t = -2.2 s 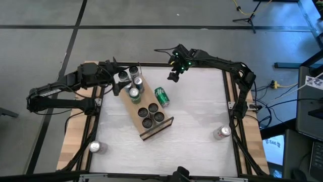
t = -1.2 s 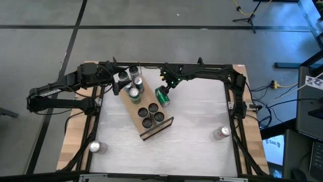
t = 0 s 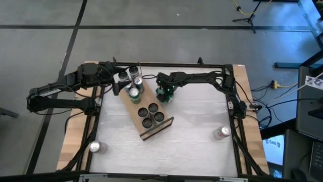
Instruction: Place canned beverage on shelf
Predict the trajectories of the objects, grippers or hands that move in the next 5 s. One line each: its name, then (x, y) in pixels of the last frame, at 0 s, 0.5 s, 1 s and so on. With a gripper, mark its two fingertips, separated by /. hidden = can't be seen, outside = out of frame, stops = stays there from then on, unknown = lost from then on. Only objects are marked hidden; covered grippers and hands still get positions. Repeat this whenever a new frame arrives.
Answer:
green soda can: (165, 95) (165, 95) (170, 85) (169, 80) (169, 75) (169, 70) (169, 77) (169, 83) (170, 88) stops
robot's right gripper: (161, 100)/(168, 93) (162, 99)/(167, 93) (167, 91)/(171, 85) (155, 76)/(160, 70) (155, 74)/(160, 70) (163, 73)/(166, 67) (166, 83)/(169, 76) (165, 92)/(168, 84) stops

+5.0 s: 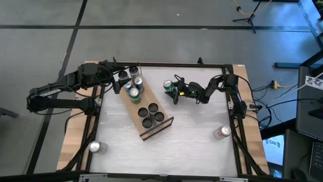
green soda can: (170, 88) (166, 88) (164, 88) (164, 88) (164, 89) (165, 90) (164, 89) (163, 86) (162, 82) (165, 83) (171, 86)
robot's right gripper: (165, 92)/(168, 84) (165, 93)/(169, 84) (165, 94)/(169, 84) (165, 93)/(168, 83) (160, 92)/(163, 82) (160, 95)/(163, 85) (160, 95)/(163, 86) (160, 93)/(163, 85) (156, 88)/(159, 81) (161, 80)/(164, 73) (171, 86)/(175, 79)

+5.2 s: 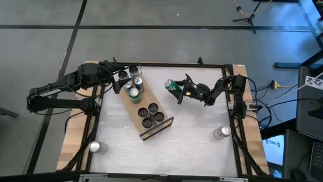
green soda can: (173, 87) (170, 91) (164, 93) (160, 95) (160, 95) (160, 95) (160, 92) stops
robot's left gripper: (125, 67)/(131, 78) (125, 67)/(131, 78) (125, 67)/(131, 78) (125, 67)/(131, 78) (125, 67)/(131, 78) (125, 67)/(131, 78) (128, 67)/(133, 78) (143, 66)/(149, 76) (149, 70)/(154, 80) (154, 77)/(157, 87) (153, 81)/(157, 91)
robot's right gripper: (169, 89)/(172, 81) (165, 94)/(168, 86) (160, 95)/(161, 87) (157, 99)/(156, 90) (157, 99)/(156, 91) (157, 99)/(156, 91) (156, 96)/(156, 88) (157, 92)/(156, 84) (158, 92)/(156, 84) (158, 92)/(156, 85) (157, 91)/(153, 83)

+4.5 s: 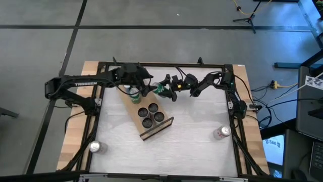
green soda can: (161, 90) (159, 90) (158, 89) (158, 89) (157, 89) (157, 90) (156, 92) (155, 92) (154, 93) (152, 92) (147, 92)
robot's left gripper: (154, 77)/(157, 87) (153, 81)/(157, 91) (153, 82)/(156, 92) (153, 82)/(156, 92) (153, 84)/(156, 93) (153, 84)/(156, 92) (153, 86)/(155, 94) (152, 87)/(154, 95) (151, 86)/(154, 94) (149, 84)/(152, 92) (144, 85)/(147, 93)
robot's right gripper: (158, 92)/(156, 85) (157, 91)/(153, 83) (157, 92)/(153, 84) (156, 92)/(152, 85) (156, 92)/(151, 86) (155, 92)/(151, 86) (155, 94)/(151, 87) (155, 95)/(151, 88) (159, 91)/(154, 85) stops

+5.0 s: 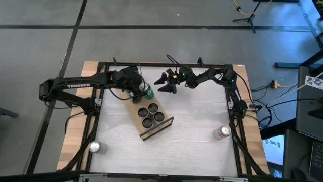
robot's right gripper: (158, 89)/(154, 84) (155, 94)/(151, 88) (152, 94)/(151, 88) stops

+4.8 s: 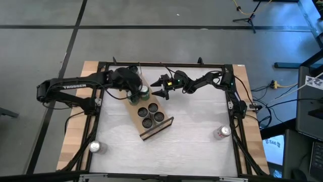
robot's left gripper: (142, 82)/(146, 93) (145, 81)/(147, 93) (144, 89)/(145, 101) (121, 107)/(122, 119) (101, 128)/(103, 141) (91, 138)/(91, 153) (93, 139)/(91, 154) (96, 141)/(94, 155) (99, 142)/(97, 156) (97, 142)/(97, 156) (97, 144)/(97, 155)
robot's right gripper: (152, 93)/(151, 86) (152, 93)/(150, 85) (153, 88)/(151, 81) (155, 87)/(154, 80) (153, 94)/(151, 86) (150, 103)/(149, 95) stops

